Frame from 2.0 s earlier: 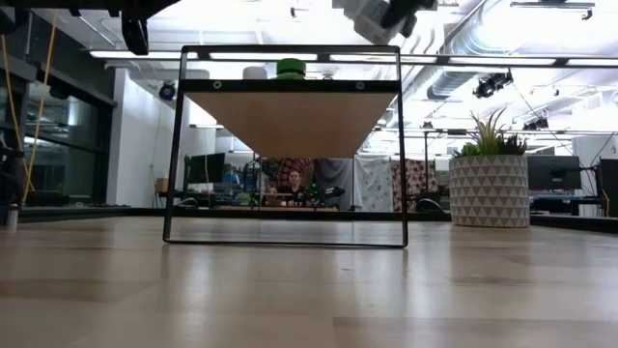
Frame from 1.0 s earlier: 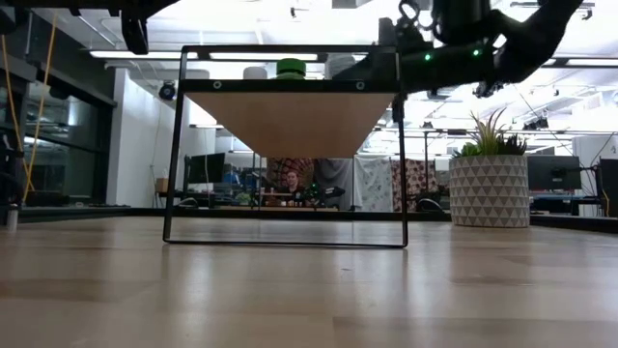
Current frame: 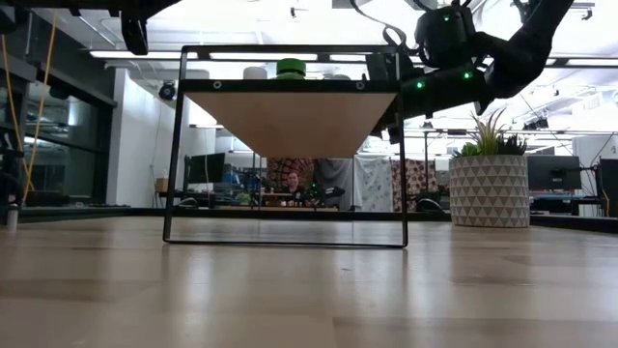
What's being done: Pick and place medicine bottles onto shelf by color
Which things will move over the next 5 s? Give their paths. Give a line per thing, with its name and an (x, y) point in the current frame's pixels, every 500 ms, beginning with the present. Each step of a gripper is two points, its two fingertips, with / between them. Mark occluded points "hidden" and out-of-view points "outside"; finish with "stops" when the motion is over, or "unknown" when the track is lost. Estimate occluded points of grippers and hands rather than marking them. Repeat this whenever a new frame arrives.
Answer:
robot's right gripper: (328, 112)/(334, 123) (337, 105)/(345, 120) (377, 100)/(382, 114) (393, 86)/(397, 109) (399, 55)/(401, 91) (448, 2)/(449, 53) outside outside outside outside outside

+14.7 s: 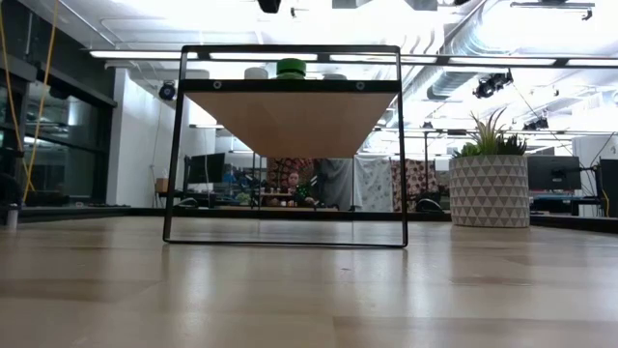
robot's right gripper: outside/(462, 3) outside outside outside outside outside outside outside outside outside outside

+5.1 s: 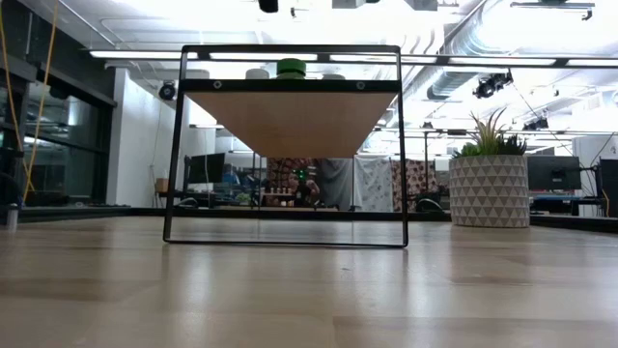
large white medicine bottle: hidden hidden hidden hidden hidden hidden (349, 51) (331, 77) (325, 82) stops
robot's right gripper: outside outside outside outside outside outside (330, 34)/(333, 49) (309, 66)/(316, 76) (307, 68)/(316, 79) (305, 63)/(314, 72) (306, 69)/(317, 81)

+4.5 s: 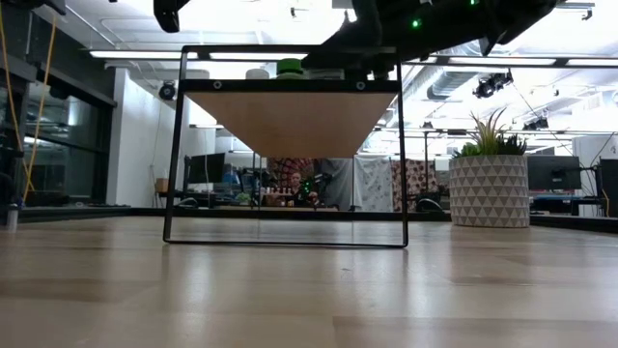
robot's left gripper: outside outside outside outside outside outside outside outside (172, 18)/(172, 18) (162, 34)/(162, 34) (159, 41)/(159, 41)
robot's right gripper: (305, 63)/(314, 72) (306, 69)/(317, 81) (306, 66)/(318, 82) (305, 58)/(321, 79) (324, 12)/(336, 42) outside outside outside outside outside outside

